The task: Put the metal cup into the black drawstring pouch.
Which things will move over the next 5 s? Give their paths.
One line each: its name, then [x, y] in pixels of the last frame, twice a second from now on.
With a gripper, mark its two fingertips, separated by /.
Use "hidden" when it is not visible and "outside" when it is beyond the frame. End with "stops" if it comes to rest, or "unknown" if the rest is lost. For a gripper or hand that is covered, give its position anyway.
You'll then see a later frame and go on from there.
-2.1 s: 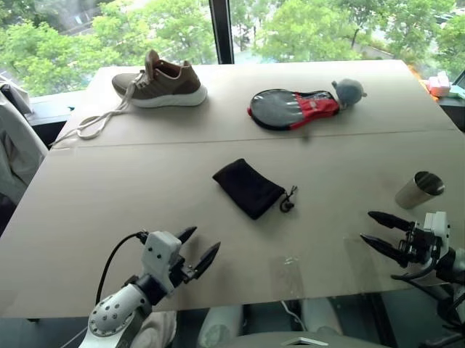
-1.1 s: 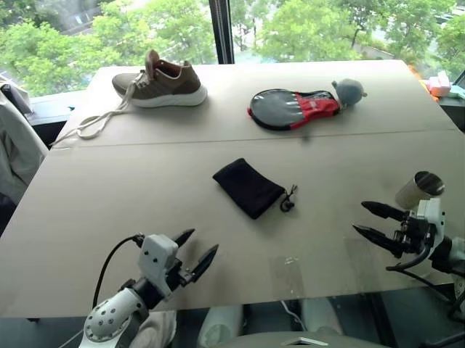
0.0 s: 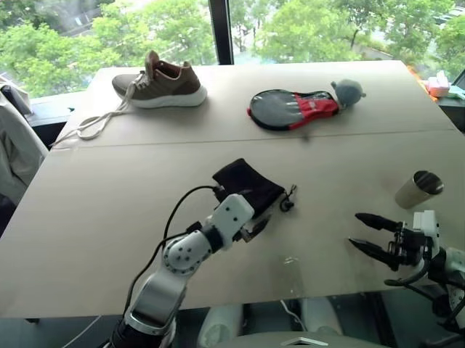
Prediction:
black drawstring pouch: [248, 189] [247, 184] [246, 178] [240, 166] [243, 154] [261, 152] [273, 147] [284, 144] [283, 141] [282, 147] [283, 152]
metal cup: [419, 190] [419, 190] [419, 190] [419, 190] [419, 190] [418, 190] [390, 184] [323, 168] [299, 157] hidden hidden
left gripper: [252, 191]/[271, 215] [244, 194]/[256, 208] [231, 197]/[234, 201] [224, 173]/[227, 176] [226, 147]/[229, 150] [246, 140]/[249, 144] [261, 134]/[264, 138] [276, 133]/[278, 137] [285, 135]/[287, 139] [293, 141]/[296, 145] [298, 144]/[301, 149]
right gripper: [355, 215]/[348, 239] [358, 215]/[351, 239] [361, 215]/[354, 238] [392, 187]/[379, 210] [421, 165]/[404, 189] [418, 179]/[404, 200] [392, 176]/[380, 189] [324, 162]/[314, 171] [296, 152]/[286, 159] [289, 150]/[280, 158] [289, 152]/[279, 162]

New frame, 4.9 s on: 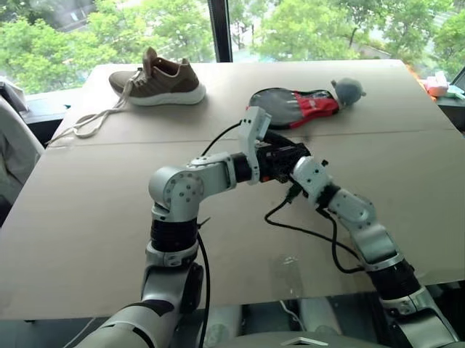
black drawstring pouch: [282, 152] [289, 154] [282, 145] [275, 144] [275, 141] [278, 130] [305, 118] [303, 122] [294, 133] [286, 130] [278, 136]
left gripper: [299, 145]/[302, 150] [294, 138]/[296, 143] [279, 127]/[282, 131] [270, 123]/[272, 128] [269, 120]/[272, 125] [268, 112]/[271, 117] [277, 95]/[283, 97] [283, 76]/[296, 78] [295, 74]/[303, 76] [294, 76]/[303, 80] [289, 78]/[299, 81]
right gripper: [284, 149]/[275, 157] [306, 164]/[292, 185] [303, 170]/[288, 186] [291, 154]/[286, 159] [296, 150]/[292, 153] [336, 110]/[333, 113] [321, 34]/[318, 40] [295, 24]/[292, 32] [283, 23]/[280, 31] [280, 21]/[277, 29] [277, 19]/[274, 27]

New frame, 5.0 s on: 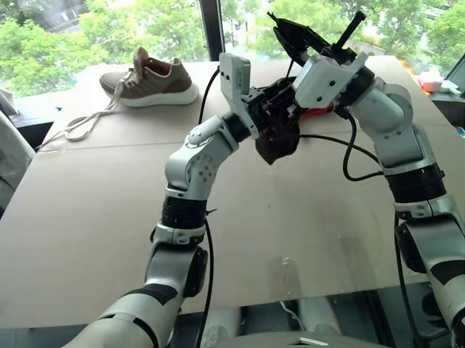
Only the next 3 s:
black drawstring pouch: [278, 136] [278, 130] [273, 144] [271, 144] [270, 144] [293, 141] [293, 140]
left gripper: [289, 78]/[299, 81] [291, 76]/[299, 79] [286, 75]/[296, 84] [288, 79]/[298, 84] [281, 117]/[286, 128] [256, 148]/[269, 162] [233, 164]/[244, 175]
right gripper: [277, 19]/[274, 27] [275, 20]/[272, 28] [275, 20]/[272, 28] [277, 22]/[274, 30] [333, 0]/[331, 0] [330, 6]/[326, 10] [300, 16]/[294, 24]

